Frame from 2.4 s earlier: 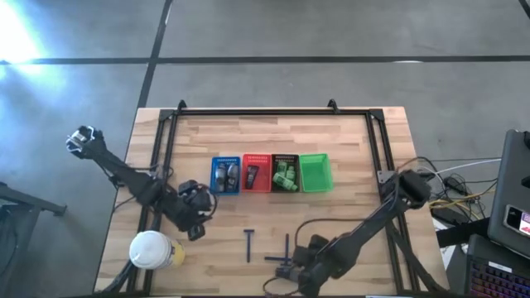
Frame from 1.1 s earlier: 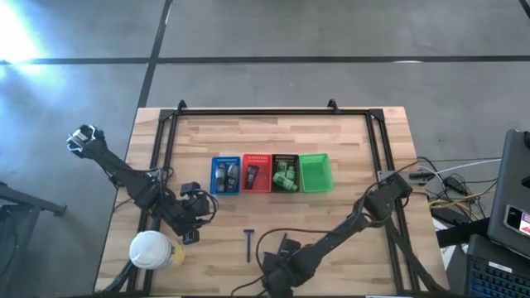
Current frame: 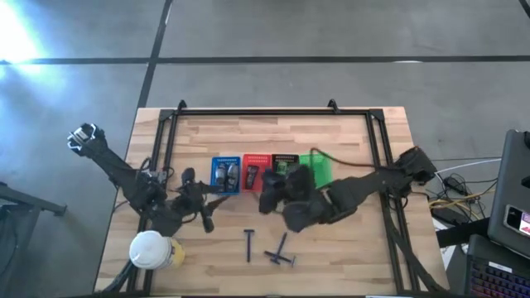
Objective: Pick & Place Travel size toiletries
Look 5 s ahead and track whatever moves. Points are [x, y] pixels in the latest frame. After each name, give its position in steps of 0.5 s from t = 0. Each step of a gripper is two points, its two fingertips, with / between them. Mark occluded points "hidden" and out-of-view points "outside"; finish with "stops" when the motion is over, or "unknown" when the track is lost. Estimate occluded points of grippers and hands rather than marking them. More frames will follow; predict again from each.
dark toiletry tube: hidden [255, 159] [253, 151] [253, 148] [253, 146] [250, 145] [253, 139] [253, 156] [254, 162] [259, 169] [259, 174]
robot's left gripper: [226, 187]/[229, 196] [237, 170]/[246, 184] [241, 163]/[248, 175] [245, 162]/[246, 164] [245, 161]/[246, 161] [239, 153]/[239, 153] [240, 147]/[240, 147] [237, 162]/[237, 162] [247, 178]/[247, 178] [255, 182]/[255, 182] [255, 182]/[259, 183]
robot's right gripper: [264, 175]/[270, 172] [256, 147]/[261, 145] [253, 142]/[257, 141] [252, 140]/[256, 139] [251, 141]/[255, 140] [251, 142]/[259, 138] [275, 138]/[289, 133] [285, 149]/[301, 145] [286, 150]/[300, 146] [286, 151]/[302, 146] [284, 164]/[301, 157]

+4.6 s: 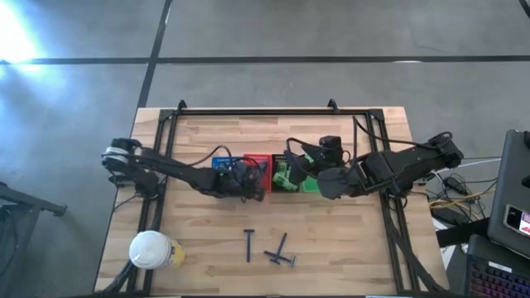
blue disposable razor: [280, 248] [280, 248] [280, 248] [280, 248] [280, 248] hidden hidden hidden [318, 176] stops
robot's left gripper: [255, 183]/[255, 183] [255, 183]/[260, 185] [241, 215]/[241, 223] [232, 226]/[231, 234] [230, 227]/[229, 235] [229, 227]/[229, 235] [230, 227]/[229, 235] [231, 223]/[231, 231] [232, 222]/[232, 230] stops
robot's right gripper: [286, 151]/[302, 146] [284, 177]/[299, 167] [287, 238]/[302, 233] [274, 248]/[291, 247] [273, 251]/[284, 250] [281, 249]/[283, 248] [282, 242]/[284, 242] [301, 203]/[303, 203] [314, 181]/[315, 181] [314, 172]/[316, 172] [312, 173]/[314, 173]

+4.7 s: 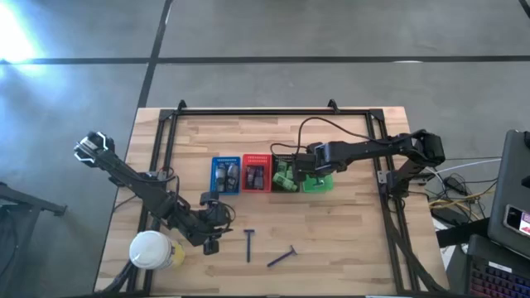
blue disposable razor: [282, 257] [282, 257] [282, 257] [282, 257] hidden hidden hidden hidden hidden [320, 173] [320, 174]
robot's right gripper: [313, 171]/[315, 171] [312, 175]/[316, 174] [302, 179]/[315, 176] [292, 238]/[300, 228] [289, 273]/[289, 262] [285, 269]/[281, 259] [289, 261]/[285, 253] [298, 246]/[298, 245] [323, 187]/[325, 186] [318, 173]/[320, 172] [306, 175]/[316, 172]

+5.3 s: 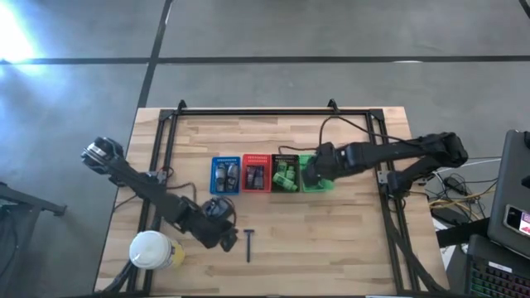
blue disposable razor: [248, 245] [248, 245] hidden hidden [282, 195] [286, 188] [293, 177] [299, 169] stops
robot's left gripper: [233, 226]/[237, 231] [245, 237]/[248, 240] [246, 241]/[256, 245] [247, 232]/[250, 234] [273, 205]/[274, 206] [296, 172]/[296, 173] [299, 166]/[299, 168] stops
robot's right gripper: [312, 174]/[326, 169] [326, 190]/[344, 184] [331, 193]/[347, 183] [334, 198]/[347, 188] [324, 224]/[330, 213] [302, 186]/[306, 174] [290, 183]/[293, 169] [300, 184]/[305, 173] [287, 191]/[288, 177] [283, 180]/[285, 169] [283, 173]/[284, 170]

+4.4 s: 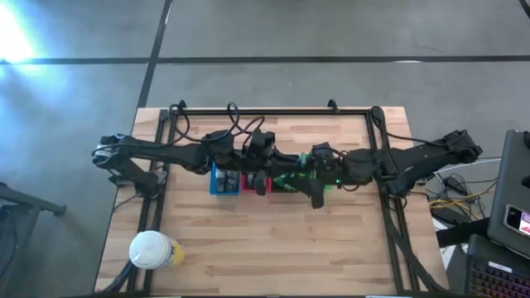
blue disposable razor: [298, 169] [299, 170] [299, 171] [301, 173] [305, 174] stops
robot's left gripper: [300, 163]/[300, 165] [300, 165]/[299, 167] [298, 165]/[298, 168] [269, 178]/[273, 187] [263, 191]/[267, 201] [261, 192]/[265, 203] [251, 193]/[255, 202] [245, 185]/[247, 196] [222, 161]/[223, 171] [214, 164]/[215, 172] [214, 170]/[216, 177]
robot's right gripper: [283, 180]/[285, 169] [283, 174]/[284, 169] [285, 173]/[286, 172] [313, 173]/[315, 172] [313, 176]/[315, 175] [311, 179]/[316, 177] [307, 177]/[315, 171] [321, 178]/[327, 172] [319, 170]/[324, 165] [315, 166]/[319, 158] [323, 159]/[325, 149]

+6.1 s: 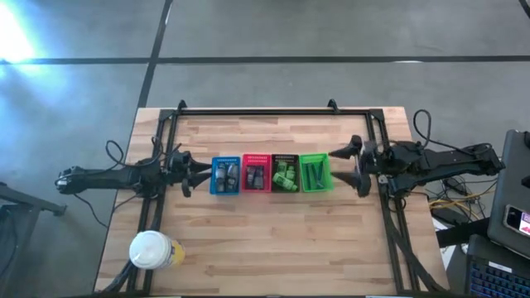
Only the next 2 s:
robot's right gripper: [329, 171]/[328, 154] [341, 178]/[336, 158] [339, 187]/[335, 169] stops

